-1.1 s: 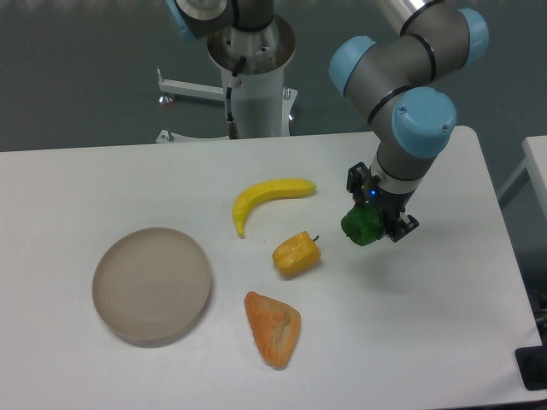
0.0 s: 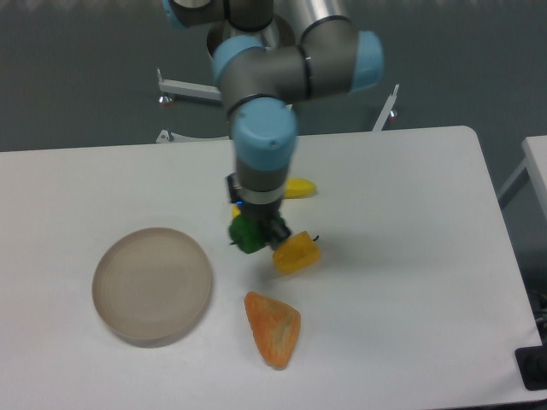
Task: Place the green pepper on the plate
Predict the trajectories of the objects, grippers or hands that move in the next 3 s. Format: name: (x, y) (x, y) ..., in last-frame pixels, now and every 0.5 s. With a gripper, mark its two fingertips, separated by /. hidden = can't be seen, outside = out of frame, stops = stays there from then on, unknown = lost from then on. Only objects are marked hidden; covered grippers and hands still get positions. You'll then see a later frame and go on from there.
green pepper: (253, 231) (185, 248) (154, 266) stops
gripper: (254, 232)/(252, 230) (180, 253)/(177, 250) (159, 273)/(150, 261) (163, 290)/(137, 255) (229, 287)/(195, 256) (327, 263)/(293, 229) (367, 253)/(336, 217)

